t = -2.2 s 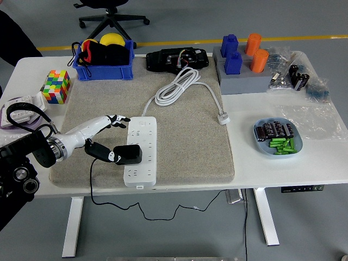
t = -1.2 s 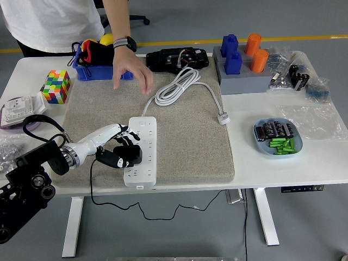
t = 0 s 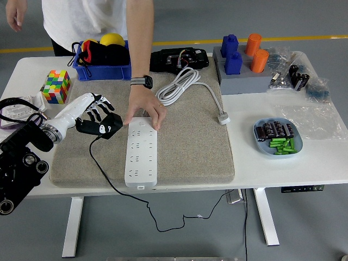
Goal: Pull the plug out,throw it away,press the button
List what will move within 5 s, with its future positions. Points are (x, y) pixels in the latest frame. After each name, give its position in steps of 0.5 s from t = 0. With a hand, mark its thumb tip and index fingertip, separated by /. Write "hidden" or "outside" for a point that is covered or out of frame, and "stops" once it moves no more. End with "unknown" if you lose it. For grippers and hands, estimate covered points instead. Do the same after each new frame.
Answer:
black power adapter plug: (110, 126) (103, 133) (104, 133) (103, 133) (103, 133) (103, 133) (103, 133) hidden hidden (103, 133) (103, 133)
white and black robot hand: (111, 128)/(114, 110) (105, 134)/(108, 115) (111, 133)/(114, 105) (124, 130)/(127, 105) (133, 123)/(141, 123) (134, 122)/(143, 124) (135, 122)/(143, 125) (139, 122)/(147, 124) (130, 111)/(139, 112) (121, 102)/(130, 102) (123, 106)/(133, 107)
human hand with watch and ring on the right: (125, 123)/(156, 129) (137, 112)/(162, 123) (139, 114)/(159, 124) stops
human hand on the left: (20, 25)/(17, 31) (25, 23)/(24, 29) (28, 26)/(27, 32) (31, 28)/(30, 33) (33, 28)/(32, 34) stops

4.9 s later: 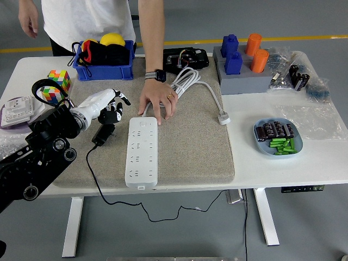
white and black robot hand: (120, 104)/(130, 104) (135, 115)/(144, 116) (139, 121)/(148, 123) (135, 122)/(145, 123) (135, 123)/(145, 125) (118, 91)/(128, 90) (85, 85)/(85, 69) (70, 89)/(60, 65) (69, 86)/(55, 63) stops
human hand with watch and ring on the right: (140, 114)/(159, 124) (142, 111)/(159, 122) (144, 110)/(158, 120) (143, 110)/(155, 120) (143, 110)/(155, 120) (84, 48)/(93, 54) outside outside outside outside outside
human hand on the left: (36, 32)/(34, 38) (29, 26)/(28, 31) (25, 22)/(24, 27) (26, 25)/(25, 31) (28, 26)/(27, 31) outside outside outside outside outside outside

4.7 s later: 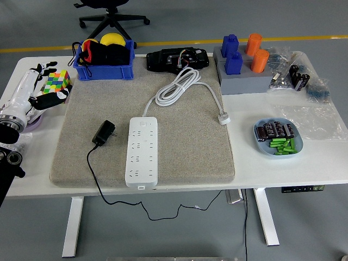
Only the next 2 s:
white and black robot hand: (71, 86)/(57, 63) (69, 88)/(55, 66) (69, 89)/(55, 68) (70, 90)/(57, 70) (71, 90)/(58, 70)

